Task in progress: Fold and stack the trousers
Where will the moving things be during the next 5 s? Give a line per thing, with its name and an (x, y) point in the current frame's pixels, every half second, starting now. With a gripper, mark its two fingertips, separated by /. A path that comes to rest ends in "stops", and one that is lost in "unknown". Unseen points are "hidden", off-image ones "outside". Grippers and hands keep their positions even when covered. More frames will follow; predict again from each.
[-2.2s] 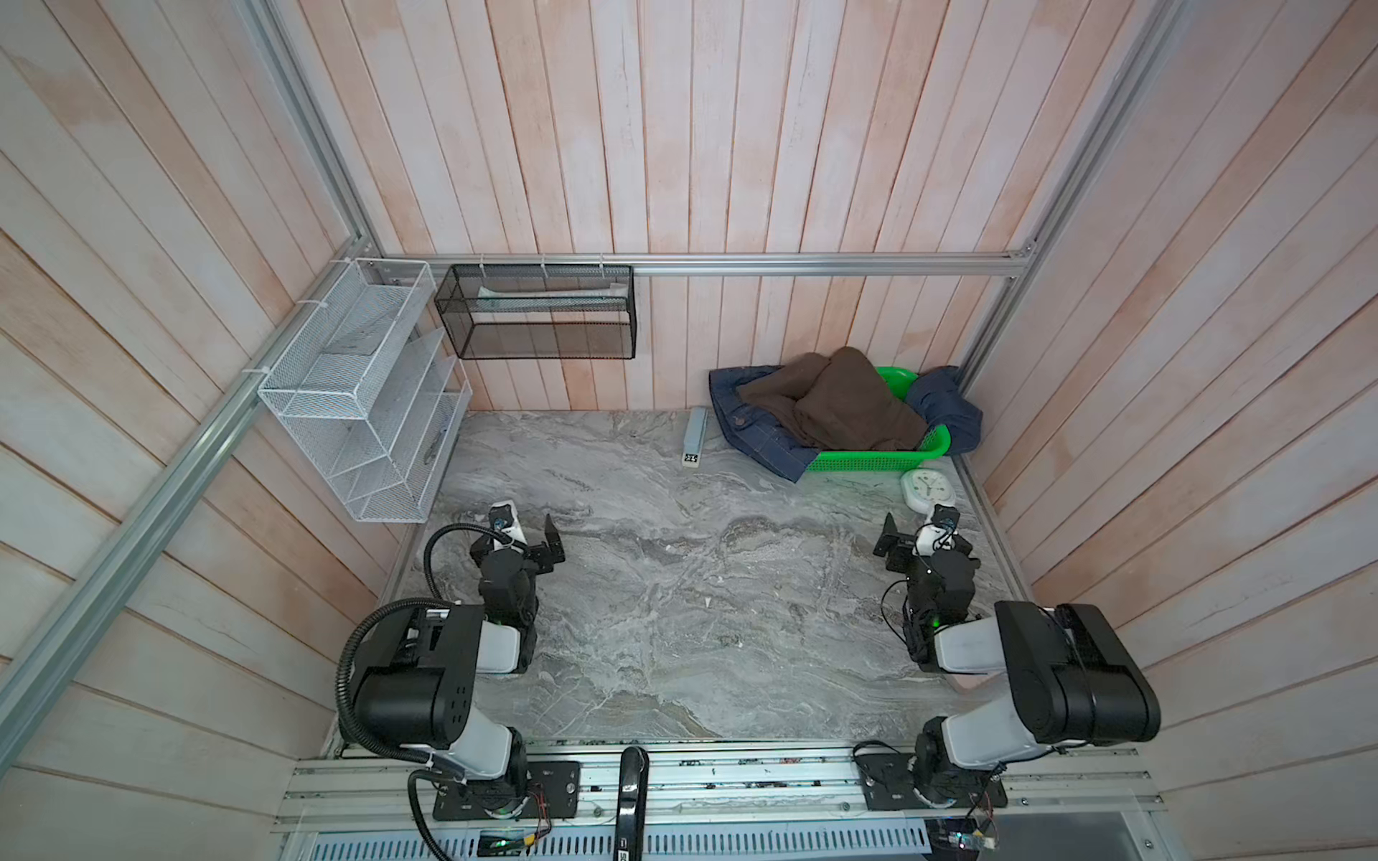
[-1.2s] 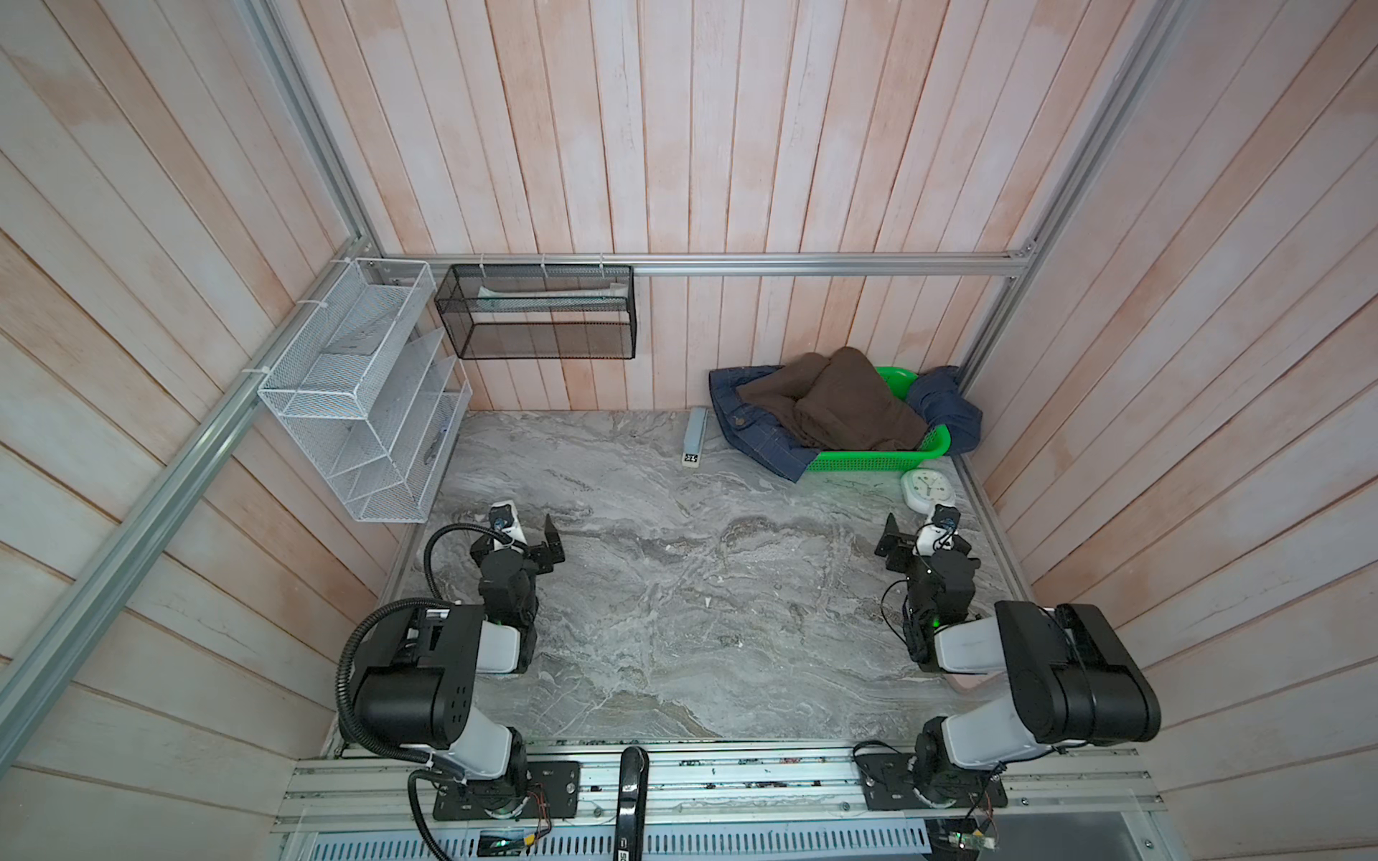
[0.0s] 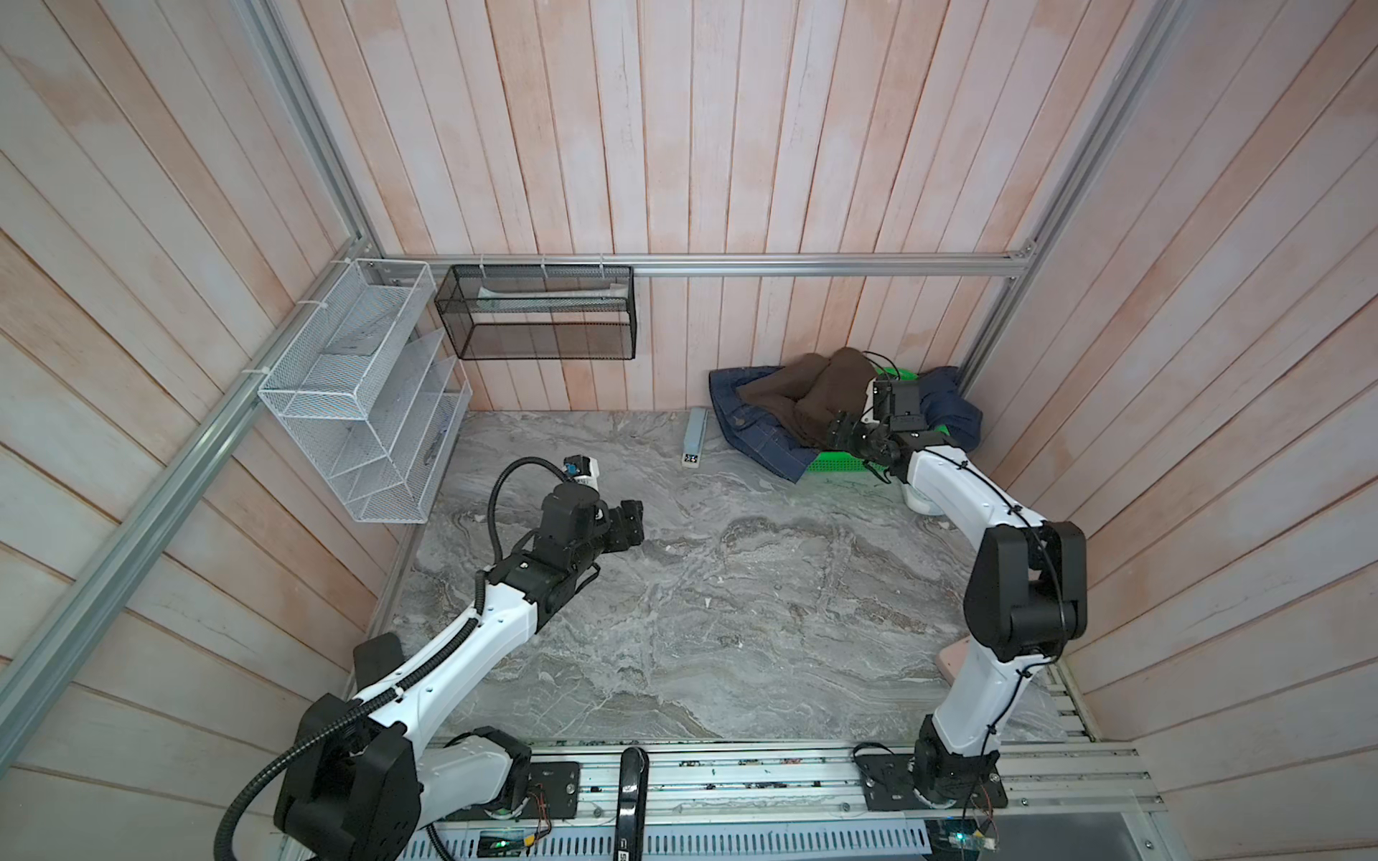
brown trousers: (835, 403) (835, 403) (835, 403) (835, 403) (835, 403) (833, 403) (833, 403) (832, 399) (823, 362) (807, 291) (839, 346)
robot's left gripper: (597, 512)/(640, 505) (605, 512)/(649, 505) (605, 508)/(649, 502) (597, 506)/(643, 501) (594, 505)/(641, 502) (592, 504)/(639, 501) (589, 503)/(637, 501) (589, 503)/(637, 500) (591, 497)/(639, 495) (630, 485)/(680, 496) (700, 477)/(746, 506)
robot's right gripper: (827, 426)/(861, 438) (809, 413)/(848, 427) (817, 395)/(834, 401) (808, 403)/(841, 419) (826, 395)/(841, 428) (818, 401)/(819, 433) (819, 410)/(819, 430) (822, 415)/(822, 415) (839, 248)/(839, 248) (856, 125)/(856, 125) (852, 164)/(852, 164)

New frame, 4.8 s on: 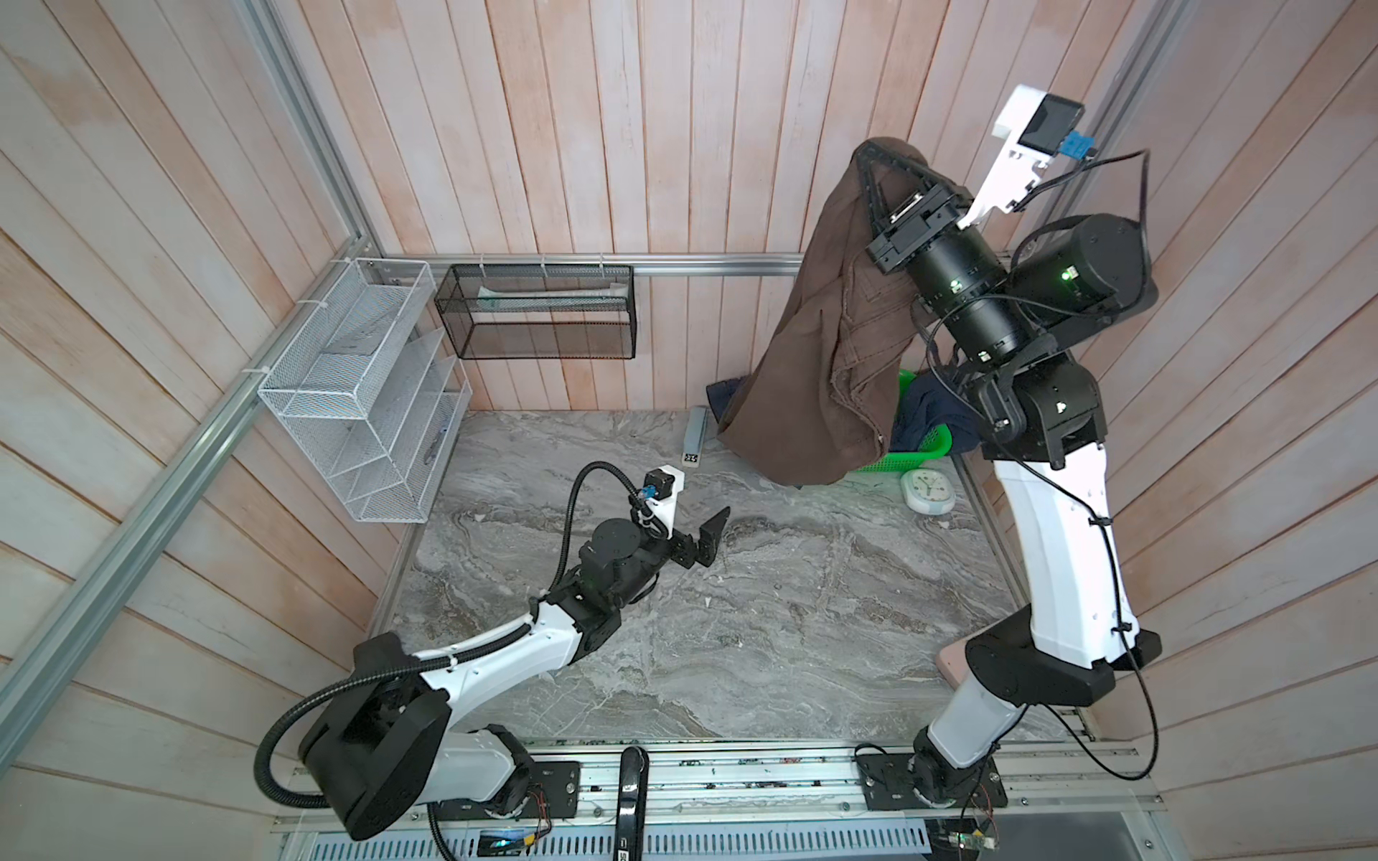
brown trousers: (835, 340) (845, 355) (847, 369) (838, 384) (764, 441) (724, 515) (742, 538) (742, 564) (732, 581) stops
robot's left gripper: (678, 485)/(726, 509) (719, 438)/(765, 474) (753, 416)/(784, 462) (740, 427)/(740, 427) (631, 322)/(631, 322) (611, 462)/(613, 463) (611, 481)/(611, 481) (638, 533)/(660, 553) (571, 491)/(622, 499) (546, 559)/(588, 537) (530, 601)/(566, 568)
robot's right gripper: (861, 148)/(861, 148) (875, 178)/(875, 178) (888, 194)/(888, 194) (915, 211)/(915, 211) (906, 280)/(906, 280) (876, 414)/(876, 414) (903, 420)/(903, 420) (880, 452)/(898, 460) (887, 454)/(919, 473) (877, 554)/(904, 585) (868, 580)/(894, 617)

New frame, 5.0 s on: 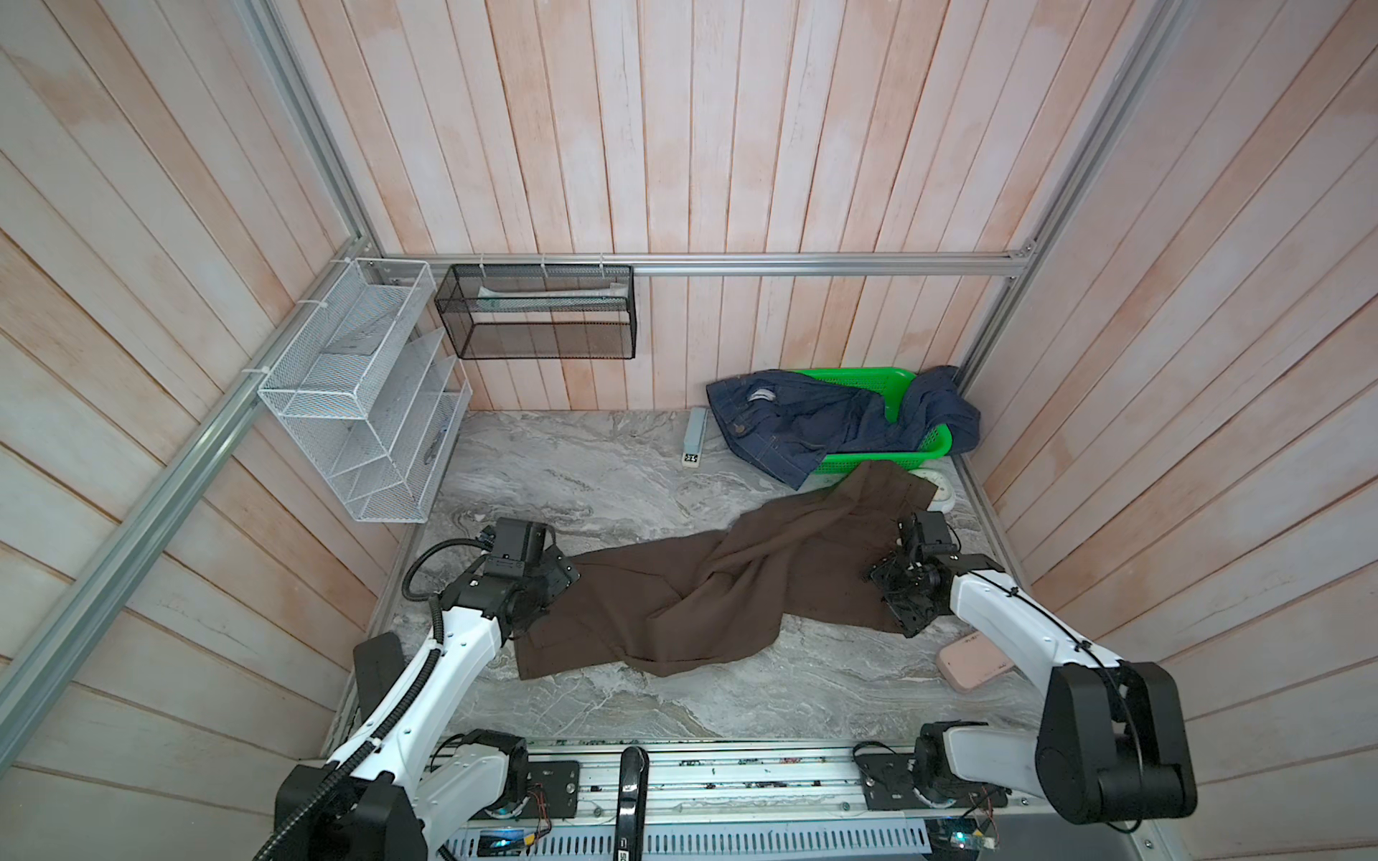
brown trousers: (732, 581) (732, 581) (736, 579) (736, 582) (736, 583) (736, 583) (732, 577) (715, 564) (689, 527) (716, 547) (726, 570)
robot's left gripper: (530, 601)/(566, 568) (530, 620)/(562, 585) (540, 612)/(556, 594) (495, 568)/(495, 568) (490, 561)/(505, 540) (508, 573)/(520, 557) (509, 538)/(509, 538) (487, 462)/(487, 462) (460, 392)/(460, 392) (455, 454)/(455, 454) (460, 530)/(460, 530)
robot's right gripper: (868, 580)/(894, 617) (869, 585)/(891, 621) (887, 606)/(888, 608) (914, 618)/(914, 618) (921, 608)/(921, 608) (918, 606)/(918, 606) (916, 603)/(916, 603) (917, 584)/(917, 584) (940, 501)/(940, 501) (977, 545)/(977, 545) (980, 582)/(980, 582)

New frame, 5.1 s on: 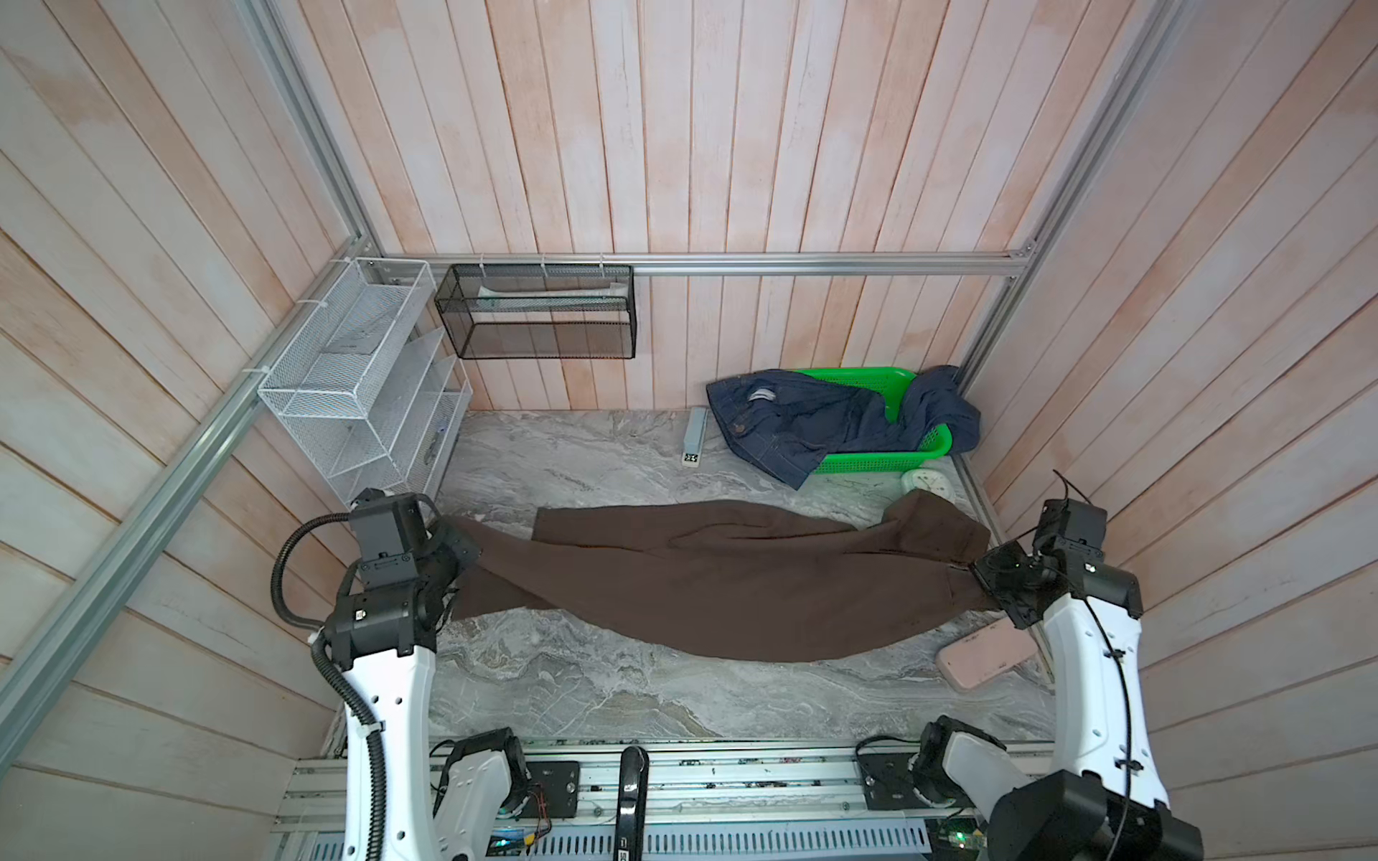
robot's left gripper: (453, 541)/(453, 541) (437, 595)/(467, 567) (517, 543)/(547, 524) (541, 526)/(574, 510) (533, 524)/(563, 512) (542, 508)/(543, 508) (475, 426)/(476, 426) (456, 432)/(457, 432) (432, 438)/(432, 438) (449, 442)/(450, 442) (454, 441)/(455, 441)
robot's right gripper: (986, 584)/(986, 584) (989, 595)/(1004, 614) (943, 549)/(962, 575) (921, 524)/(937, 548) (918, 520)/(933, 544) (941, 511)/(956, 535) (952, 513)/(964, 541) (943, 513)/(954, 540) (953, 505)/(966, 528) (940, 522)/(955, 545) (938, 524)/(941, 528)

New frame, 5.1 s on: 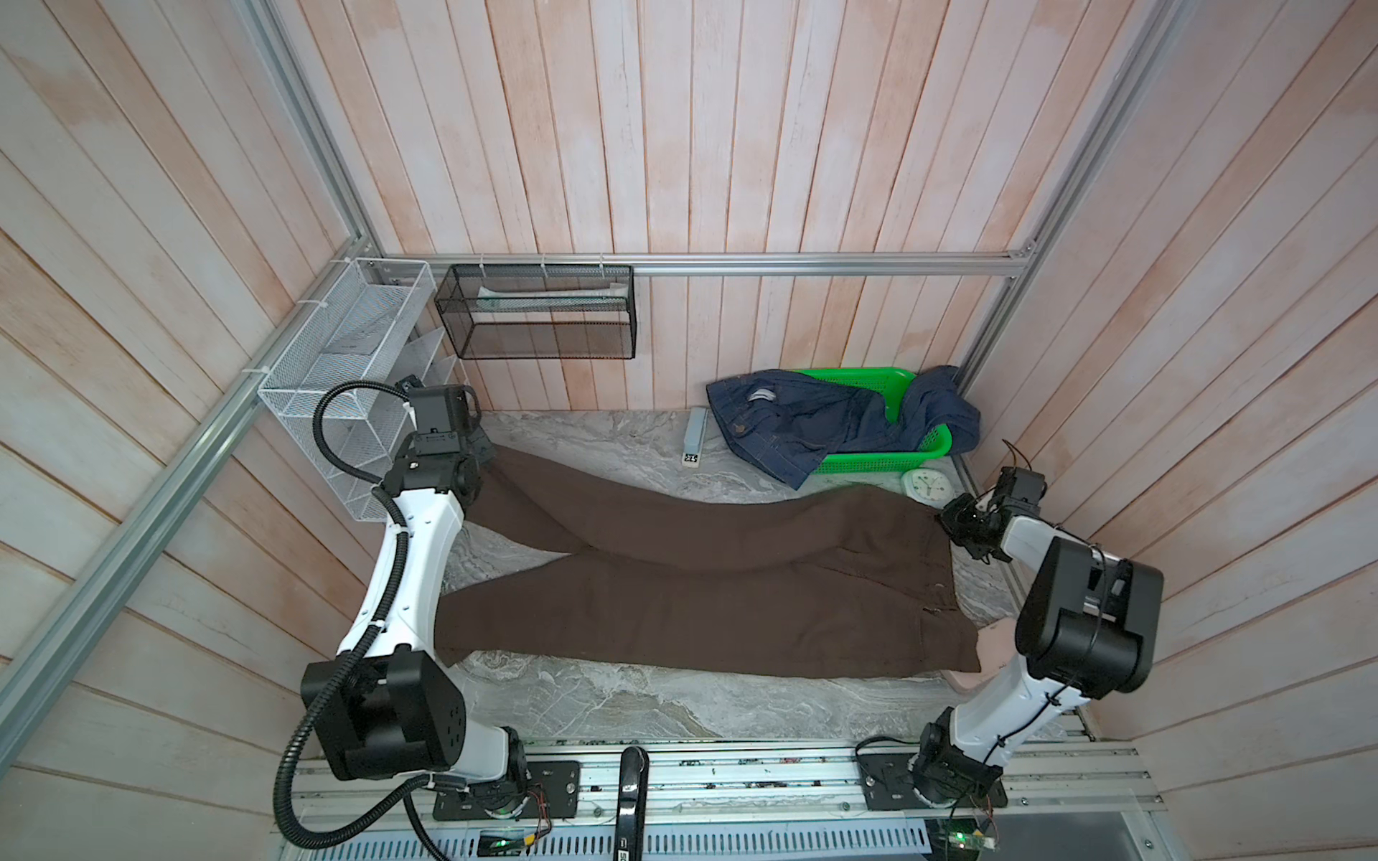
robot's left gripper: (453, 442)/(453, 441) (412, 431)/(412, 431) (439, 440)/(440, 440) (444, 439)/(444, 439) (447, 443)/(448, 443) (461, 444)/(462, 444) (468, 444)/(468, 444) (470, 446)/(470, 446) (479, 439)/(479, 439) (491, 438)/(492, 438) (481, 435)/(509, 427)
robot's right gripper: (942, 521)/(942, 521) (991, 487)/(999, 495) (932, 515)/(947, 531) (925, 516)/(936, 527) (977, 483)/(977, 483) (939, 499)/(956, 514) (918, 509)/(934, 524) (920, 513)/(920, 513) (959, 472)/(959, 472) (962, 484)/(963, 485) (958, 483)/(968, 491)

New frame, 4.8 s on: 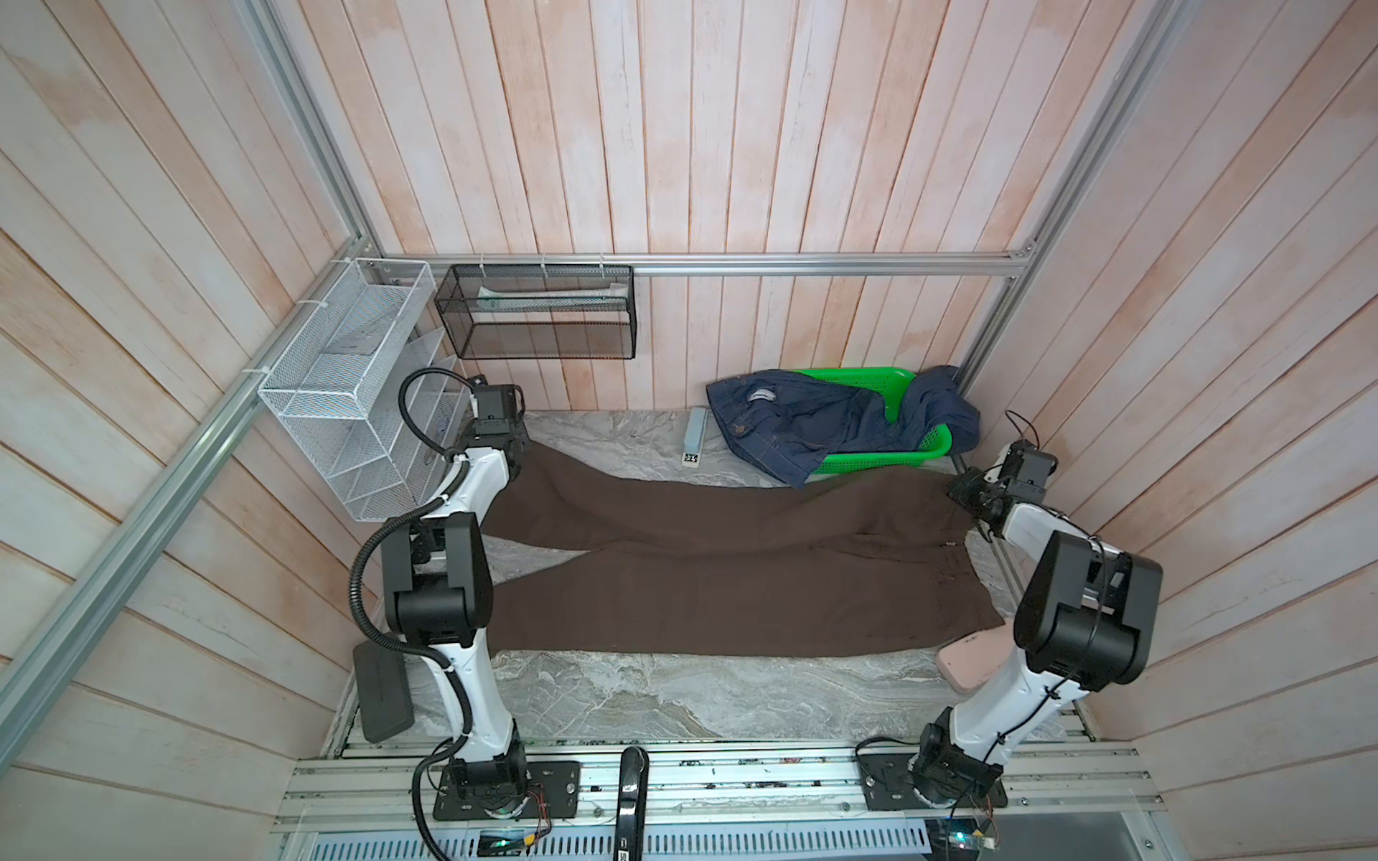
brown trousers: (721, 562) (721, 562) (721, 562) (721, 562) (721, 562) (721, 562) (723, 557) (745, 577) (755, 586) stops
robot's left gripper: (487, 438)/(503, 433) (475, 427)/(506, 416) (507, 519)/(536, 503) (524, 572)/(553, 550) (524, 567)/(553, 545) (523, 566)/(551, 544) (509, 567)/(537, 544) (514, 588)/(540, 567) (507, 614)/(536, 591) (482, 602)/(521, 573) (571, 491)/(599, 481)
robot's right gripper: (963, 486)/(963, 487) (959, 477)/(982, 495) (943, 532)/(964, 560) (985, 596)/(1005, 632) (984, 611)/(997, 637) (984, 613)/(988, 621) (1028, 581)/(1028, 581) (1044, 632)/(1044, 632) (1040, 646)/(1040, 646) (1026, 638)/(1046, 673) (1009, 590)/(1025, 623)

